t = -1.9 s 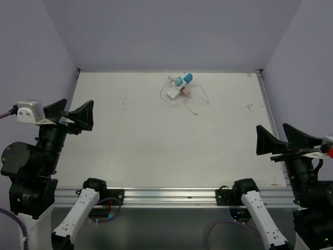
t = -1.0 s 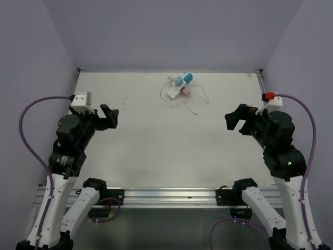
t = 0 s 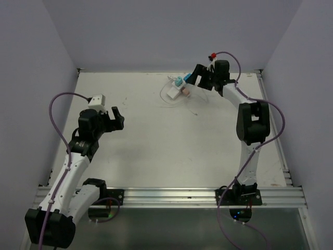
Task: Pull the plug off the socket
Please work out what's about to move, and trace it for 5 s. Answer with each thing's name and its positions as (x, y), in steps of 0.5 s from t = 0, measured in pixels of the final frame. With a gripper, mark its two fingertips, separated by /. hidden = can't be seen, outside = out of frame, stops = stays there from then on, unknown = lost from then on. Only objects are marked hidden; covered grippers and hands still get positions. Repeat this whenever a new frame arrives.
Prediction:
blue plug: (188, 78) (188, 78) (187, 79) (188, 84) (189, 86) (189, 87) (188, 85) hidden (187, 83) stops
pink plug: (186, 92) (186, 92) hidden (180, 96) (180, 97) (180, 98) (180, 96) stops
thin white cable: (184, 97) (184, 97) (180, 98) (178, 100) stops
robot's right gripper: (187, 82)/(198, 85) (184, 84)/(193, 88) (178, 94)/(185, 98) (178, 90)/(186, 95) (182, 82)/(189, 89) (182, 89)/(188, 94) (180, 88)/(186, 93) (178, 84)/(185, 88) stops

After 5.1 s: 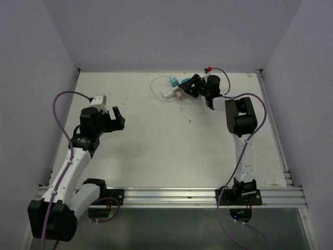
white cube socket: (176, 86) (176, 89) (177, 104) (176, 129) (176, 135) stops
teal plug: (174, 82) (175, 84) (175, 100) (173, 126) hidden hidden hidden hidden hidden hidden hidden
blue plug: (186, 82) (187, 85) (187, 99) (185, 120) (185, 125) stops
pink plug: (179, 94) (178, 97) (180, 112) (184, 135) (184, 142) stops
white charger block: (168, 93) (167, 94) (168, 111) (171, 139) (170, 146) stops
small white plug: (172, 78) (173, 79) (171, 96) (166, 122) hidden hidden hidden hidden hidden hidden hidden
thin white cable: (177, 100) (177, 100) (178, 115) (180, 141) (181, 146) stops
robot's left gripper: (107, 121)/(124, 119) (107, 121)/(124, 119) (114, 118)/(130, 119) (138, 123)/(154, 128) (162, 126)/(178, 132) (167, 123)/(178, 130) (168, 129)/(177, 134) stops
robot's right gripper: (179, 86)/(183, 90) (179, 88)/(183, 92) (181, 104)/(185, 108) (180, 127)/(185, 130) (181, 133)/(185, 135) stops

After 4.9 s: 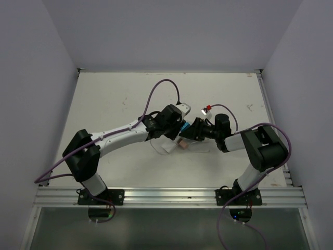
white cube socket: (176, 136) (176, 136) (176, 136) (175, 134) (177, 129) (178, 128) (172, 126) stops
teal plug: hidden hidden hidden hidden (168, 110) hidden (132, 124) (131, 126) stops
pink plug: (183, 143) (183, 143) (183, 143) (181, 141) (179, 140) (180, 139) (178, 137) (177, 136) (177, 136) (177, 136) hidden
white charger block: (169, 146) (169, 146) (169, 146) (168, 144) (166, 134) (167, 134) (164, 135) stops
small white plug: hidden hidden hidden hidden (173, 118) (173, 117) (167, 118) stops
thin white cable: (181, 146) (181, 146) (181, 146) (180, 144) (177, 137) (171, 137) (168, 137) stops
robot's left gripper: (170, 129)/(176, 133) (170, 130)/(177, 135) (172, 130)/(176, 134) (170, 128)/(175, 132) (163, 109)/(168, 111) (143, 127)/(148, 127) (131, 123)/(135, 122) (124, 126)/(133, 121) (116, 122)/(130, 115) (109, 124)/(126, 119) (113, 131)/(129, 126)
robot's right gripper: (180, 134)/(184, 136) (180, 134)/(184, 136) (180, 134)/(184, 136) (179, 133)/(184, 134) (183, 131)/(187, 132) (185, 131)/(187, 131) (189, 126)/(198, 127) (197, 135)/(208, 133) (189, 141)/(202, 137) (177, 140)/(189, 134) (175, 140)/(185, 135)

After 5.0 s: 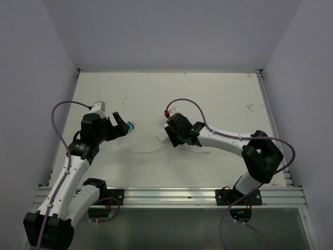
white charger block: (164, 136) (164, 135) (163, 133) (161, 133) (161, 133) (161, 132) (160, 131) (159, 130) (158, 130) stops
small white plug: (166, 118) hidden (165, 118) (163, 118) (163, 117) (163, 117) (163, 116) (163, 115) (162, 115) stops
robot's left gripper: (113, 131)/(129, 126) (116, 132)/(131, 128) (129, 130)/(141, 124) (151, 132)/(162, 124) (155, 134)/(166, 124) (160, 133)/(169, 122) (162, 134)/(168, 123) (163, 133)/(168, 123) stops
robot's right gripper: (175, 140)/(185, 135) (176, 138)/(180, 136) (176, 136)/(180, 134) (172, 137)/(176, 135) (171, 137)/(175, 135) (171, 136)/(175, 135) (170, 136)/(174, 135) (170, 136)/(174, 134) (169, 135)/(173, 134) stops

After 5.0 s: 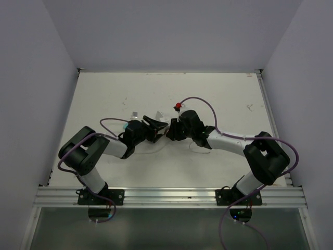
white cube socket: (166, 123) (169, 125) (170, 125) (163, 119) (162, 117) (162, 121) (163, 126) (161, 127) stops
blue plug: hidden hidden hidden (173, 121) (171, 119) (172, 125) (173, 131) (171, 133) (169, 133) stops
pink plug: (170, 132) (172, 135) (173, 137) (173, 147) (178, 143) (202, 122) (207, 122) (206, 126) (206, 127) hidden hidden
small white plug: (159, 115) (163, 117) (165, 118) (158, 109) (156, 107) (159, 110) (163, 114) stops
robot's left gripper: (164, 131)/(167, 123) (165, 133)/(169, 126) (166, 133)/(170, 126) (160, 125)/(164, 117) (156, 121)/(161, 114) (156, 124)/(161, 119) (158, 129)/(163, 124) (156, 129)/(161, 125) (154, 128)/(160, 124) stops
robot's right gripper: (167, 135)/(171, 134) (170, 138)/(174, 137) (171, 140)/(175, 139) (171, 147)/(175, 146) (175, 149)/(179, 148) (201, 119)/(205, 121) (206, 121)/(209, 123) (204, 125)/(212, 130) (197, 123)/(208, 124) (173, 136)/(183, 129) (168, 138)/(176, 130)

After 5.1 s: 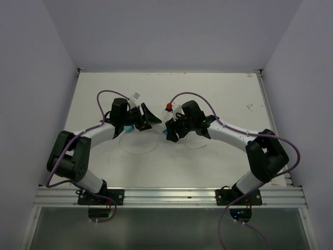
white cube socket: (161, 124) (161, 124) (160, 121) (146, 112) (150, 117) (162, 129) (163, 133) (167, 134) (172, 134) stops
blue plug: (167, 133) (166, 133) (164, 132) (181, 141) (200, 127) (220, 127) (219, 132) (219, 133) (219, 133) (219, 133) hidden
small white plug: (165, 113) (166, 113) (168, 109) (148, 102) (154, 107) (167, 119) (169, 124) (173, 125) (178, 124) (178, 126) (177, 128)
robot's left gripper: (155, 125)/(161, 121) (153, 126)/(158, 121) (150, 125)/(155, 120) (139, 114)/(144, 109) (142, 122)/(148, 118) (155, 131)/(160, 128) (157, 135)/(163, 132) (161, 137)/(166, 135) (165, 133)/(171, 135) stops
robot's right gripper: (167, 138)/(173, 132) (169, 136)/(171, 134) (168, 136)/(169, 134) (181, 150)/(183, 148) (202, 126)/(205, 126) (221, 129)/(223, 130) (216, 130)/(223, 136) (211, 119)/(222, 126) (184, 123)/(195, 128) (176, 123)/(185, 128) (178, 123)/(180, 124)

